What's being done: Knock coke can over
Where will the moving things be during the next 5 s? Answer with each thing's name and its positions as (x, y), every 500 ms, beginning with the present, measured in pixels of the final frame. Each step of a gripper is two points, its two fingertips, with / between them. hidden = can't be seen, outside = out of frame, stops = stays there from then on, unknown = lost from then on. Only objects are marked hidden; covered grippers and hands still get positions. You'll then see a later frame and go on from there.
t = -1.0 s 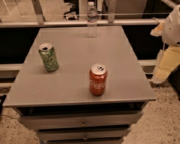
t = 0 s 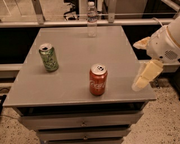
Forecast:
red coke can: (98, 80) (98, 80) (98, 80) (97, 77) (95, 70) (92, 63) (97, 59) (107, 57) (113, 55) (117, 54) (121, 53)
robot gripper: (135, 88)/(134, 45) (117, 91)/(120, 50) (105, 91)/(111, 53) (98, 86)/(107, 51) (97, 73)/(108, 42) (96, 60)/(110, 33) (99, 56)/(114, 30) (104, 56)/(118, 29) (112, 57)/(126, 30) (118, 60)/(132, 33) (121, 64)/(135, 39)

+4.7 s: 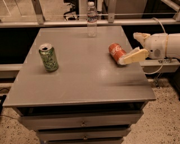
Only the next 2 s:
red coke can: (118, 54) (122, 53) (125, 52) (127, 51) (127, 51)
robot gripper: (120, 61)/(134, 35) (121, 66)/(135, 40) (122, 70)/(135, 46) (123, 73)/(136, 50) (124, 72)/(137, 48)

